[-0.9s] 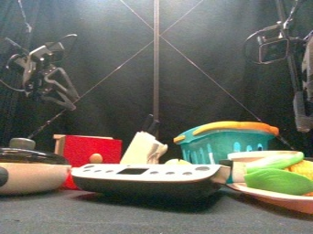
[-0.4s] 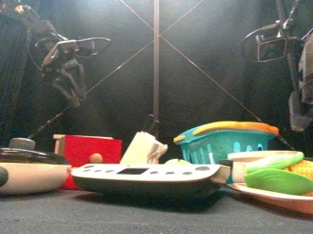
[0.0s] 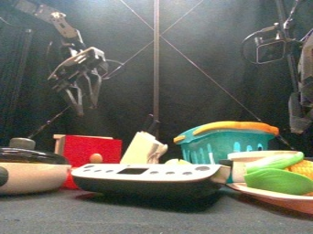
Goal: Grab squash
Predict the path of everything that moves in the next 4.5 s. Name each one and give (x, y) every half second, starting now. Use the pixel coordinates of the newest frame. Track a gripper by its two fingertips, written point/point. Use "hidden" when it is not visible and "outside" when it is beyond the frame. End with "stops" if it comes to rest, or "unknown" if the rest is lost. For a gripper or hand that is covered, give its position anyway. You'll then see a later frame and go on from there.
left gripper: (81, 116)/(94, 108) (92, 122)/(107, 119) (97, 129)/(112, 129) (96, 137)/(113, 139) (86, 138)/(105, 142) (72, 142)/(97, 146) (65, 154)/(93, 159) (62, 160)/(90, 165) (64, 164)/(91, 169) (66, 167)/(92, 170)
right gripper: (292, 132)/(299, 133) (279, 126)/(286, 127) (277, 121)/(283, 123) (274, 129)/(281, 131) (274, 126)/(280, 128) (276, 129)/(282, 131) (277, 130)/(283, 132) (276, 132)/(282, 134) stops

